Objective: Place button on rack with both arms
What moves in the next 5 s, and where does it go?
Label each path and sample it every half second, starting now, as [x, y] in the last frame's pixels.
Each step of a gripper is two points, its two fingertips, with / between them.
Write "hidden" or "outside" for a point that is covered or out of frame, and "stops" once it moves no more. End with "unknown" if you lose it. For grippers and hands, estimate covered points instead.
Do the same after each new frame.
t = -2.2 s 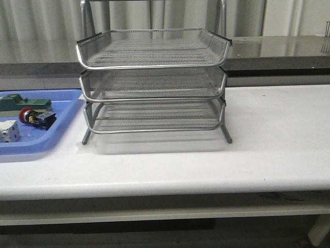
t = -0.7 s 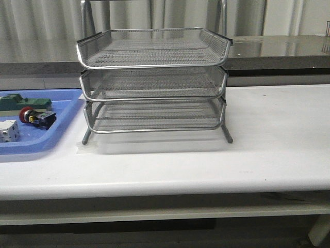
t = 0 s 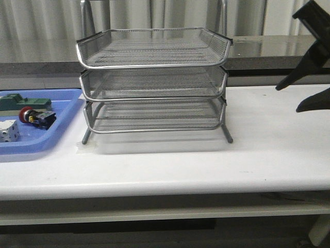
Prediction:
middle silver mesh tray: [153, 84] [153, 84] [153, 84] [153, 84] [153, 84] [153, 84] [153, 83] [153, 83] [152, 88] [151, 95] [150, 104]
robot's right gripper: [282, 89]/[299, 109] [242, 92]/[253, 111] [224, 88]/[234, 106] [213, 89]/[221, 107] [205, 89]/[212, 106] [204, 94]/[209, 104] [204, 93]/[206, 100] [203, 93]/[205, 99] [203, 106]/[205, 112] [210, 119]/[212, 126] [219, 142]/[222, 150]

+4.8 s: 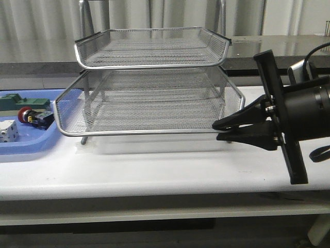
middle silver mesh tray: [150, 101] [150, 110] stops
robot's right gripper: [215, 132]/[218, 140] [222, 152]/[225, 161] [215, 144]/[228, 178] [223, 104]/[237, 142] [294, 59]/[320, 90] outside outside outside stops

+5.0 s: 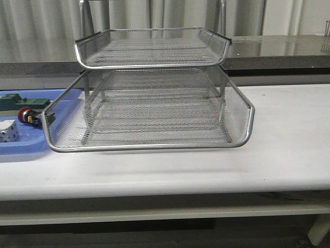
red-capped push button: [37, 118] [37, 118] [37, 118] [37, 118] [37, 118] [37, 118] [36, 118] [36, 118] [35, 118] [33, 108] [32, 92]
robot's left gripper: outside outside outside/[16, 51] [6, 64]/[24, 83] [23, 82]/[31, 101] [33, 96]/[37, 115] [37, 111]/[39, 129] [38, 113]/[40, 131] [39, 116]/[40, 128] [38, 115]/[38, 124] [27, 69]/[30, 77]

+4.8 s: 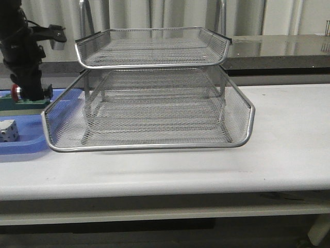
red-capped push button: [32, 92] hidden hidden [107, 0] [121, 26] [139, 71] [147, 101] [150, 110] stops
robot's left gripper: [35, 91]/[37, 99] [9, 25]/[14, 32] outside outside [134, 9]/[135, 17] [152, 77]/[154, 87] [161, 87]/[163, 99] [159, 83]/[162, 100] [138, 11]/[144, 24] outside outside

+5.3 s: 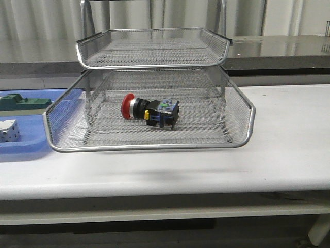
middle silver mesh tray: [150, 109] [150, 109] [150, 109] [150, 109] [150, 109] [150, 109] [150, 109] [150, 109] [150, 107] [151, 105] [151, 101]
red-capped push button: [150, 111] [150, 111] [150, 111] [150, 111] [150, 111] [150, 111] [150, 111] [150, 111] [151, 109] [152, 106] [153, 101]
robot's right gripper: outside outside outside outside outside outside [258, 133]/[258, 133] [216, 171]/[216, 171] [211, 173]/[211, 173] [211, 172]/[211, 172] [211, 161]/[211, 161]

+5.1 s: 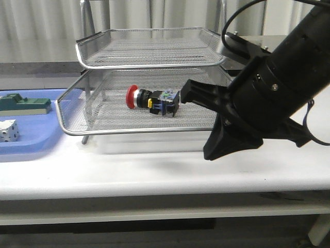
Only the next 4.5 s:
middle silver mesh tray: [152, 100] [152, 92] [152, 87] stops
red-capped push button: [153, 100] [153, 90] [153, 84] [153, 81] stops
robot's right gripper: [209, 155]/[209, 155] [188, 134]/[188, 134] [181, 118]/[181, 118] [184, 110]/[184, 110] [180, 113]/[180, 113] [197, 85]/[197, 85] [294, 65]/[294, 65] outside outside outside

